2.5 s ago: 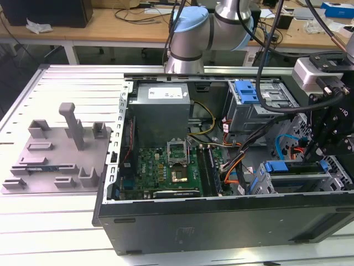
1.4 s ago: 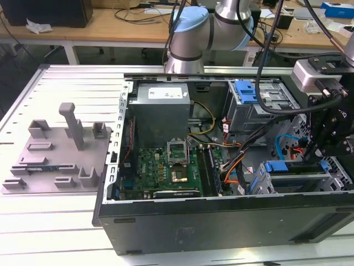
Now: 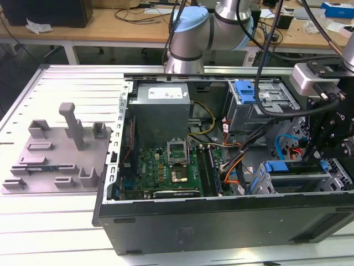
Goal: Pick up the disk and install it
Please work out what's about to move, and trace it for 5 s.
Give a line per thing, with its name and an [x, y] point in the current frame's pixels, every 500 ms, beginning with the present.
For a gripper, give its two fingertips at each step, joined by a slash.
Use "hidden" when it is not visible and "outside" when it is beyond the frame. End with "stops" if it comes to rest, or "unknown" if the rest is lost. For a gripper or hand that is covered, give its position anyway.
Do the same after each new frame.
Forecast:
gripper: [310, 157]/[312, 160] [310, 159]/[311, 161] [310, 158]/[312, 161] [313, 139]/[325, 159] [314, 138]/[326, 158] [314, 138]/[326, 158] [314, 138]/[326, 158] [316, 136]/[328, 156] [319, 131]/[333, 151] [313, 128]/[324, 143] [316, 133]/[320, 140]

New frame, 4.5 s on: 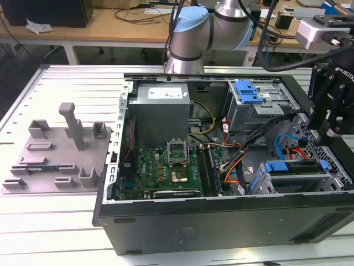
gripper: [313, 128]/[324, 143] [316, 133]/[320, 140] [313, 134]/[318, 141] [307, 135]/[312, 142] [306, 137]/[311, 144] [304, 139]/[309, 146] [303, 139]/[308, 146] [303, 139]/[308, 146] [303, 139]/[308, 146] [305, 142]/[307, 145] [305, 142]/[307, 145]

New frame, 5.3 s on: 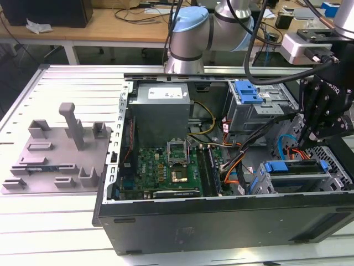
gripper: [305, 142]/[307, 145] [306, 143]/[307, 146] [307, 145]/[308, 147] [305, 146]/[307, 149] [305, 148]/[307, 151] [305, 149]/[307, 152] [304, 150]/[306, 153] [304, 151]/[306, 154] [304, 152]/[306, 155] stops

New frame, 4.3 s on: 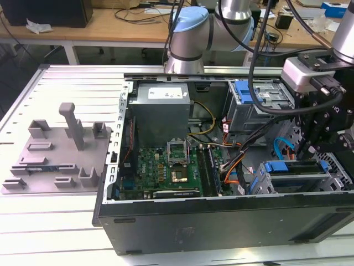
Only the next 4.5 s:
gripper: [304, 153]/[306, 155] [304, 154]/[306, 156] [304, 154]/[305, 157] [303, 155]/[305, 157] [303, 156]/[305, 158] [303, 156]/[305, 159] [302, 157]/[304, 160] [302, 158]/[303, 160] stops

